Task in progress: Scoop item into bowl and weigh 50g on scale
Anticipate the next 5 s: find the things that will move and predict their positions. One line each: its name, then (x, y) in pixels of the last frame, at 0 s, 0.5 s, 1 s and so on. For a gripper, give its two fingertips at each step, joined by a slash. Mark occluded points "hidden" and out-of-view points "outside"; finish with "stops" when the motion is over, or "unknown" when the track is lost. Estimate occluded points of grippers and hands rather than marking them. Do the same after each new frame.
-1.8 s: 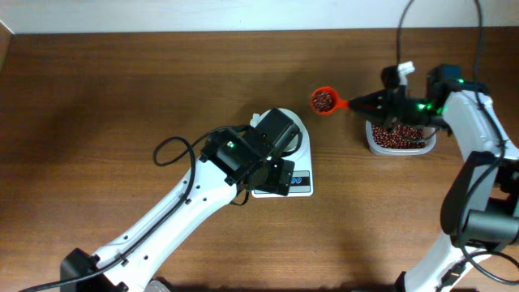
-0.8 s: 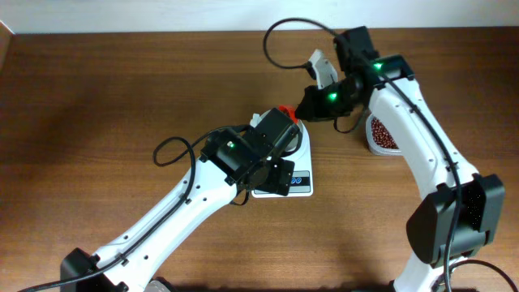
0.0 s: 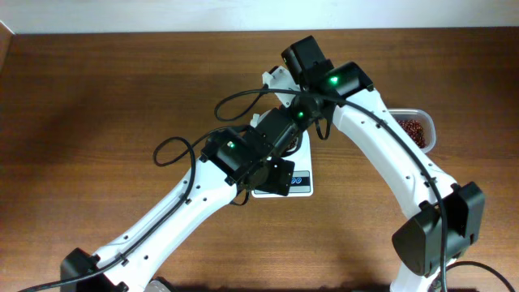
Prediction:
red plastic scoop: (287, 114) (357, 124) (410, 135) (408, 130) (412, 127) (421, 121) (434, 92) (381, 98) (333, 104) (305, 111) (300, 112)
robot's right gripper: (288, 120)/(288, 120) (338, 105)/(338, 105) (409, 133)/(409, 133) (403, 130)/(403, 130) (420, 128)/(420, 128) (424, 124)/(424, 124) (443, 100)/(443, 100) (397, 109)/(397, 109) (330, 104)/(330, 104) (303, 117)/(303, 117) (302, 114)/(302, 114)

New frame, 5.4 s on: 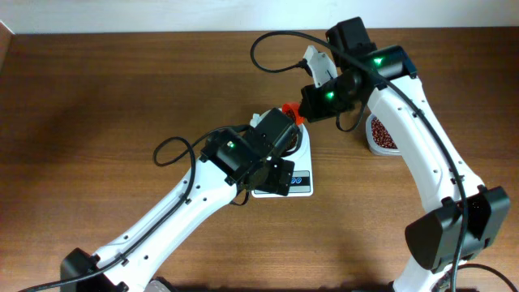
red plastic scoop: (301, 111) (298, 109) (297, 110) (292, 110) (291, 111) (291, 109) (291, 109) (290, 108) hidden (333, 99) (352, 102)
robot's right gripper: (302, 114)/(302, 114) (300, 113)/(300, 113) (297, 114)/(297, 114) (295, 115)/(295, 114) (295, 116)/(296, 116) (295, 114)/(295, 114) (294, 112)/(294, 112) (294, 112)/(294, 112) (290, 113)/(291, 113) (307, 105)/(307, 105) (404, 112)/(405, 112)

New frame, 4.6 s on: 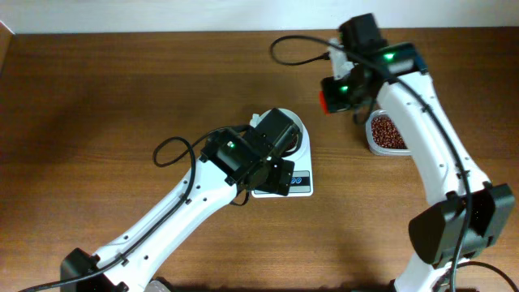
red plastic scoop: (333, 99) (357, 103) (380, 108) (404, 112) (321, 105) (291, 106) (327, 98) (377, 107) (416, 127) (423, 127) (420, 129)
robot's right gripper: (334, 103)/(334, 102) (400, 121)/(400, 121) (411, 123)/(411, 123) (407, 113)/(407, 114) (319, 99)/(319, 99) (294, 113)/(295, 112) (294, 110)/(294, 110) (392, 104)/(393, 104) (406, 131)/(407, 131) (412, 121)/(412, 121) (406, 122)/(413, 128)

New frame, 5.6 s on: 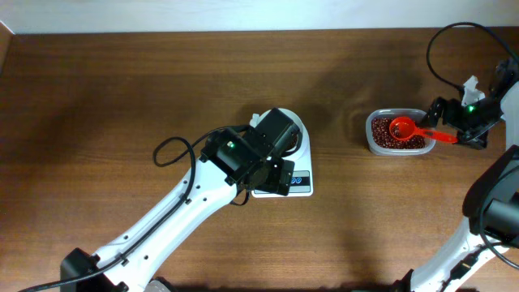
robot's left gripper: (239, 170)/(282, 179) (239, 170)/(282, 179) (239, 170)/(282, 179) (239, 170)/(282, 179) (239, 170)/(282, 179) (239, 170)/(282, 179) (239, 170)/(282, 179) (239, 170)/(282, 179) (239, 170)/(282, 179) (239, 170)/(282, 179) (191, 151)/(239, 151)
robot's right gripper: (420, 126)/(453, 143) (414, 89)/(446, 96) (401, 99)/(435, 107) (401, 99)/(435, 107) (421, 74)/(469, 71) (393, 130)/(451, 104) (351, 170)/(391, 153) (362, 181)/(404, 171) stops

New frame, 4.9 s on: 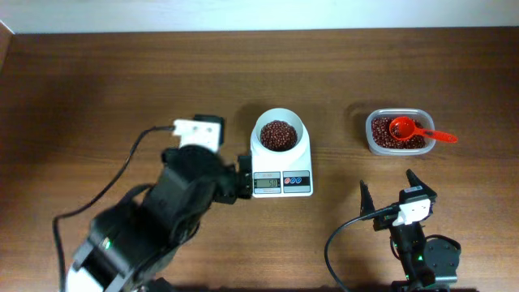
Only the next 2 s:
robot's left gripper: (201, 148)/(251, 152) (187, 162)/(223, 167) (174, 178)/(214, 183) stops

